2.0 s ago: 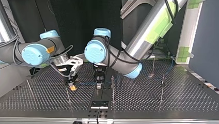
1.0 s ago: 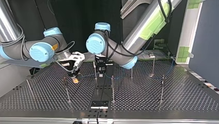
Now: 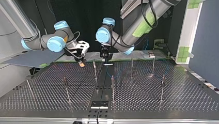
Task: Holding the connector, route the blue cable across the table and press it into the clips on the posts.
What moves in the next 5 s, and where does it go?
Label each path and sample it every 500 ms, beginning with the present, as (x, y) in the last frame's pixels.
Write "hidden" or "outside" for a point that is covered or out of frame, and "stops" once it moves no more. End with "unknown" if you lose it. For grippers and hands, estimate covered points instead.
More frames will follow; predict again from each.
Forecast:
blue cable with connector: (129, 64) (129, 65) (129, 65) (129, 66) (128, 67) (127, 67) (126, 67) (125, 67) stops
robot's left gripper: (104, 61) (104, 57) (102, 61) (102, 69) (105, 74) (105, 72) (103, 69) (100, 61) (88, 56) (86, 55) (84, 59)
robot's right gripper: (83, 62) (85, 59) (83, 61) (81, 64) (79, 67) (77, 68) (75, 68) (73, 66) (70, 67) stops

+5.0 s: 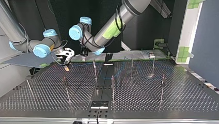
blue cable with connector: (123, 67) (123, 67) (123, 67) (123, 67) (123, 67) (122, 68) (119, 69) (117, 69) (115, 70) (115, 70) (114, 71)
robot's left gripper: (84, 59) (84, 66) (84, 64) (85, 65) (84, 64) (83, 66) (80, 70) (76, 71) (74, 73) (73, 77) (75, 85)
robot's right gripper: (69, 67) (69, 67) (69, 67) (70, 67) (70, 67) (69, 68) (63, 74) (56, 76) (53, 78) (51, 80) (52, 81)

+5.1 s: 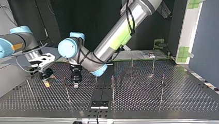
robot's left gripper: (76, 87) (79, 88) (78, 87) (78, 83) (72, 78) (74, 80) (79, 79) (78, 72) (83, 63) (88, 57) (93, 50)

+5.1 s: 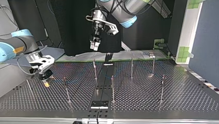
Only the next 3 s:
robot's left gripper: (94, 49) (100, 43) (105, 36) (109, 32) stops

